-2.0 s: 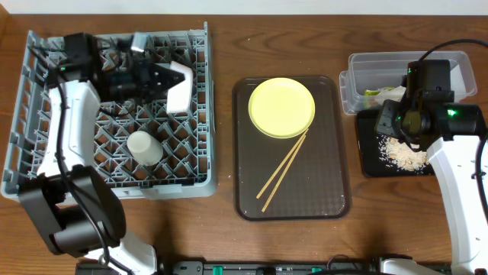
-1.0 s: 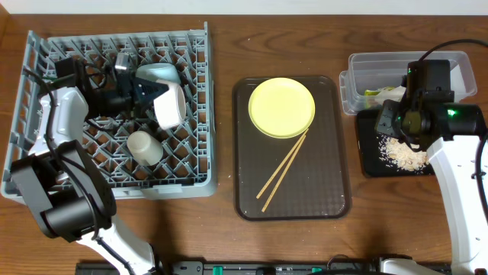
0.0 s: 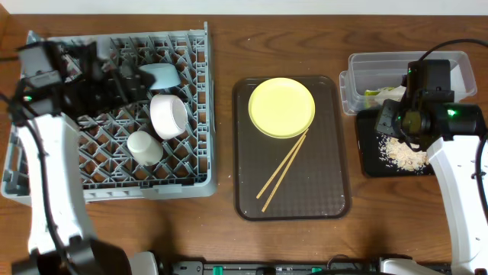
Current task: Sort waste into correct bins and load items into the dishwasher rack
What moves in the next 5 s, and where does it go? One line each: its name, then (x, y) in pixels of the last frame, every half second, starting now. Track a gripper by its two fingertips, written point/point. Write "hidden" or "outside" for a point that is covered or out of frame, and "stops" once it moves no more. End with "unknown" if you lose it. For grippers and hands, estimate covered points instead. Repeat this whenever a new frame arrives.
wooden chopstick: (282, 163) (282, 163) (282, 163) (282, 163) (278, 160) (278, 163) (278, 169) (233, 128) (199, 100) (204, 116) (205, 118)
robot's left gripper: (132, 91)/(156, 80) (213, 107)/(244, 115) (247, 145)/(272, 160) (255, 158)/(277, 174) (261, 164)/(273, 172) (267, 172)/(269, 173) (268, 174)/(268, 175) (223, 127)/(224, 127) (195, 115)/(196, 115) (184, 116)/(203, 118) (232, 121)/(251, 127)

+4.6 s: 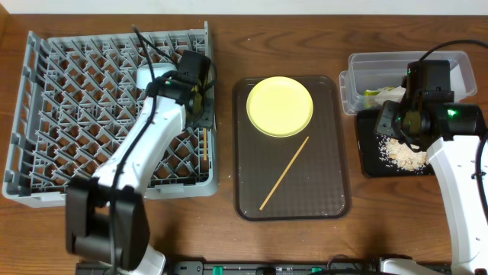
white bowl: hidden (170, 116) (170, 116) (170, 116) (170, 116) hidden hidden hidden (170, 116) (170, 116) (151, 117)
wooden chopstick: (284, 173) (284, 173) (284, 173) (285, 174) (280, 168) (248, 130) (226, 95) (222, 89) hidden hidden (216, 89)
grey dishwasher rack: (114, 115) (114, 115) (114, 115) (114, 115) (114, 115) (114, 115) (114, 115) (114, 115) (114, 115) (114, 115) (99, 115)
light blue bowl: (158, 76) (158, 76) (158, 76) (158, 76) (158, 76) (158, 76) (158, 76) (158, 76) (158, 76) (158, 76) (144, 77)
white cup: hidden (146, 147) (146, 147) (146, 147) (146, 147) (146, 147) (146, 147) hidden (146, 147) (146, 147) (126, 147)
robot's left gripper: (185, 114)/(206, 116) (244, 128)/(263, 135) (277, 166)/(293, 178) (279, 174)/(291, 183) (282, 180)/(283, 180) (264, 139)/(265, 140) (191, 107)/(192, 107) (199, 106)/(200, 106) (212, 104)/(215, 104) (220, 115)/(221, 115) (194, 111)/(195, 111)

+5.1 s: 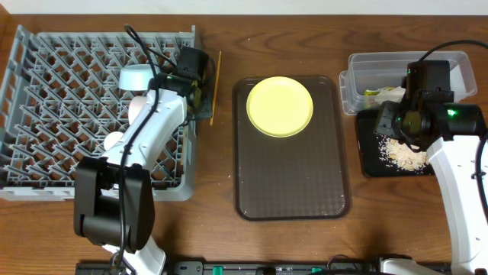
wooden chopstick: (216, 89) (216, 89) (216, 89) (216, 89) (216, 89) (219, 89) (219, 86) (210, 80) (174, 85) (174, 115) (175, 122)
robot's left gripper: (190, 110)/(191, 110) (191, 101)/(201, 101) (202, 91)/(216, 91) (205, 97)/(218, 97) (209, 104)/(219, 104) (218, 108)/(219, 108) (216, 113)/(217, 113) (202, 103)/(203, 103) (172, 110)/(173, 110) (168, 128)/(179, 127) (177, 93)/(178, 93)

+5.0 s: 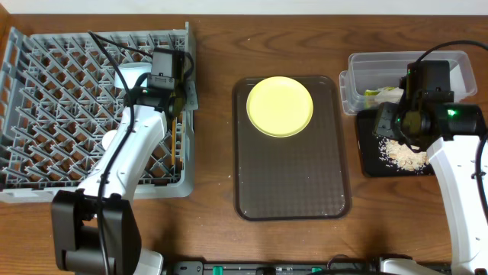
white bowl: hidden (143, 115) (156, 116) (173, 116) (176, 116) (176, 116) (176, 116) (176, 116) hidden hidden hidden
wooden chopstick: (175, 122) (175, 122) (185, 123) (199, 123) stops
yellow plate: (280, 106) (280, 106) (280, 106) (280, 106) (280, 106) (280, 106) (278, 106) (267, 105) (243, 94) (219, 82) (208, 81)
grey dishwasher rack: (92, 114) (92, 114) (103, 114) (117, 115) stops
light blue bowl: (137, 76) (137, 76) (148, 76) (162, 76) (165, 76) (165, 76) (165, 76) (165, 76) (165, 76) (165, 76) hidden
white cup: (120, 147) (120, 147) (133, 147) (149, 147) (152, 147) (152, 147) (152, 147) (152, 147) hidden hidden hidden
robot's left gripper: (177, 93)/(178, 93) (177, 96)/(177, 96) (201, 99)/(202, 99) (207, 102)/(210, 101) (241, 93)/(253, 98) (285, 112)/(296, 122) (284, 126)/(294, 136) (289, 131)/(290, 131) (295, 114)/(295, 115) (256, 69)/(257, 69) (212, 60)/(212, 59)

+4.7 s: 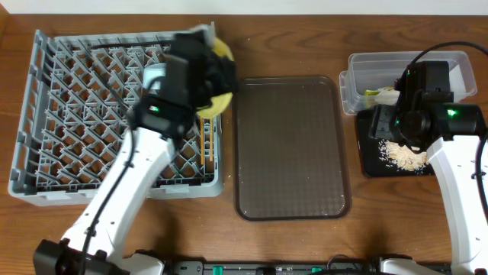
yellow plate: (209, 78) (208, 83) (208, 89) (209, 95) stops
robot's left gripper: (228, 63)/(229, 63) (209, 63)/(210, 62) (207, 72)/(208, 70) (184, 80)/(200, 71) (142, 150)/(173, 139) (130, 181)/(163, 170) (123, 192)/(159, 179) stops
robot's right gripper: (373, 125)/(401, 131) (373, 125)/(401, 132) (373, 126)/(401, 132) (365, 97)/(394, 102) (350, 113)/(375, 114) (350, 140)/(379, 142) (353, 155)/(393, 156) (353, 155)/(393, 157) (356, 147)/(397, 148) (360, 148)/(404, 144) (355, 158)/(398, 154)

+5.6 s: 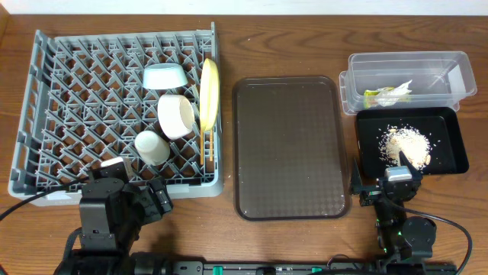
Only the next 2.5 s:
robot's left gripper: (123, 193)/(160, 180) (123, 193)/(160, 180) (118, 179)/(155, 167) (123, 160)/(157, 151) (128, 160)/(163, 154) (128, 160)/(163, 154)

